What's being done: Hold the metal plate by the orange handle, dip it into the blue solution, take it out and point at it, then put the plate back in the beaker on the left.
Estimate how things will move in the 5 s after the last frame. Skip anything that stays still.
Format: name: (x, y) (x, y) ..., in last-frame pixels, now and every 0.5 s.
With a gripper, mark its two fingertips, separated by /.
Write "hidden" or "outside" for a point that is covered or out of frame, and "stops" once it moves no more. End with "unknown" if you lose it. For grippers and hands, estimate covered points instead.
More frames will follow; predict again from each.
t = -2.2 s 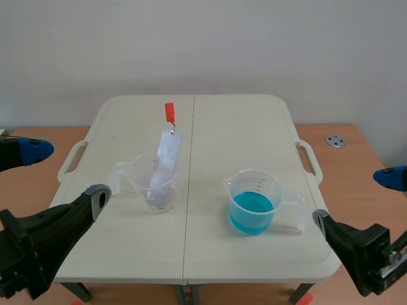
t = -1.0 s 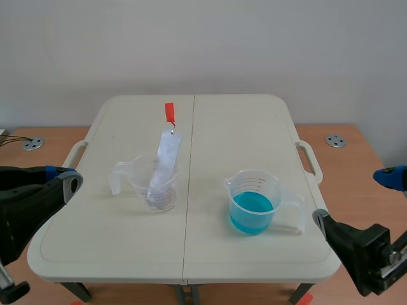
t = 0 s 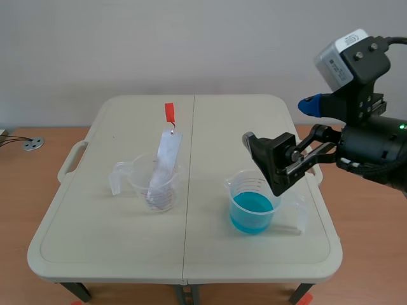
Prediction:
metal plate with orange handle: (165, 163) (165, 163) (165, 163) (165, 163) (165, 163) (165, 163) (165, 163) (159, 162) (155, 153) (153, 140) (152, 126)
robot's right gripper: (253, 136)/(305, 109) (212, 124)/(261, 106) (185, 117)/(230, 108) (157, 103)/(202, 98) (144, 107)/(189, 103) (140, 111)/(186, 107) (155, 114)/(172, 113) (157, 114)/(158, 113) (133, 116)/(134, 116) (133, 93)/(134, 92) (132, 76)/(132, 75)

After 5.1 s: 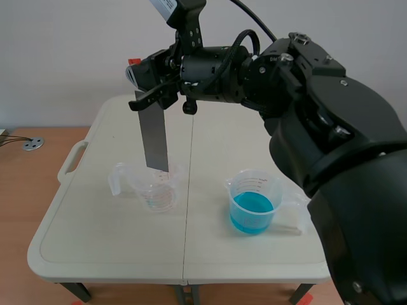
metal plate with orange handle: (151, 123) (159, 107) (185, 101) (228, 102) (258, 98) (276, 96) stops
robot's left gripper: outside outside outside outside outside (44, 158)/(44, 158) (128, 149)/(128, 149) (170, 171)/(170, 171) (210, 156)/(210, 156) (240, 168)/(240, 168) (240, 157)/(240, 157)
robot's right gripper: (133, 72)/(134, 72) (137, 45)/(138, 44) (158, 41)/(159, 40) (225, 32)/(226, 31) (284, 20)/(285, 20) stops

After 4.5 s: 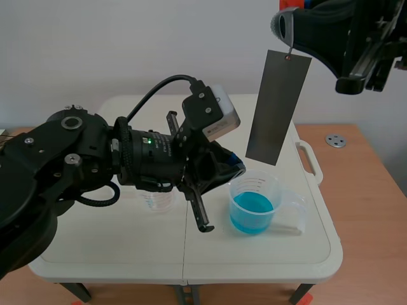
metal plate with orange handle: (277, 97) (277, 97) (277, 97) (277, 97) (277, 98) (273, 128) (269, 153) (264, 174) (264, 179) stops
robot's left gripper: (240, 168)/(240, 168) (240, 157)/(240, 157) (234, 161)/(234, 161) (163, 184)/(163, 184) (41, 273)/(41, 273) outside outside stops
robot's right gripper: (284, 21)/(285, 21) (284, 21)/(285, 20) (284, 21)/(285, 21) (284, 21)/(285, 20) (284, 23)/(285, 22) (278, 65)/(279, 65) (270, 100)/(271, 100) (260, 140)/(261, 140) stops

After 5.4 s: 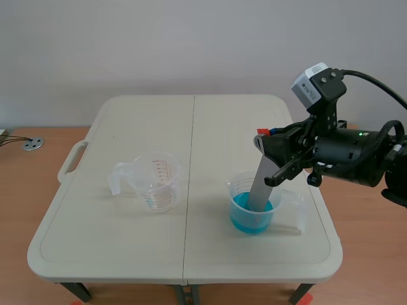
metal plate with orange handle: (264, 179) (264, 179) (264, 178) (261, 171) (259, 152) (264, 128) (273, 110) (275, 109) stops
robot's left gripper: outside outside outside outside outside outside (22, 234)/(22, 234) (112, 170)/(112, 170) (160, 164)/(160, 164) (203, 161)/(203, 161) (233, 156)/(233, 156)
robot's right gripper: (261, 141)/(261, 140) (261, 141)/(261, 140) (261, 141)/(261, 140) (257, 130)/(258, 129) (255, 103)/(256, 102) (262, 68)/(263, 68) (275, 39)/(276, 38) stops

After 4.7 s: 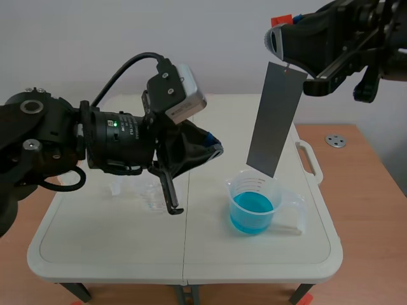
metal plate with orange handle: (276, 109) (276, 109) (276, 109) (277, 102) (277, 95) (242, 81) (204, 85) (173, 91) (158, 101) (144, 111) (140, 114)
robot's left gripper: (218, 150)/(218, 150) (232, 161)/(232, 161) (233, 161)/(233, 161) (163, 156)/(163, 156) (54, 212)/(54, 212) outside outside outside stops
robot's right gripper: (274, 39)/(275, 38) (274, 39)/(275, 38) (274, 39)/(275, 38) (274, 39)/(275, 38) (276, 20)/(277, 19) outside (188, 14)/(190, 14) (155, 24)/(156, 24) (126, 43)/(127, 42) (114, 58)/(115, 57) (113, 58)/(114, 57)

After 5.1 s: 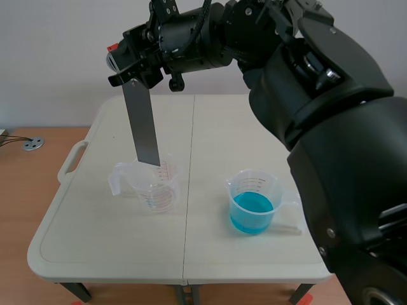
metal plate with orange handle: (140, 114) (146, 133) (148, 144) (150, 156) (151, 168) (162, 164) (166, 162) stops
robot's left gripper: outside outside outside outside outside outside outside (0, 269)/(45, 304) (48, 147)/(101, 184) (82, 137)/(137, 173) (82, 122)/(137, 158)
robot's right gripper: (114, 60)/(115, 59) (124, 86)/(125, 85) (134, 108)/(135, 108) (131, 126)/(132, 126) (134, 129)/(135, 128) (120, 133)/(163, 114) (134, 119)/(177, 105) (155, 74)/(203, 54) (217, 109)/(268, 80) (251, 165)/(301, 134) (259, 174)/(309, 143)

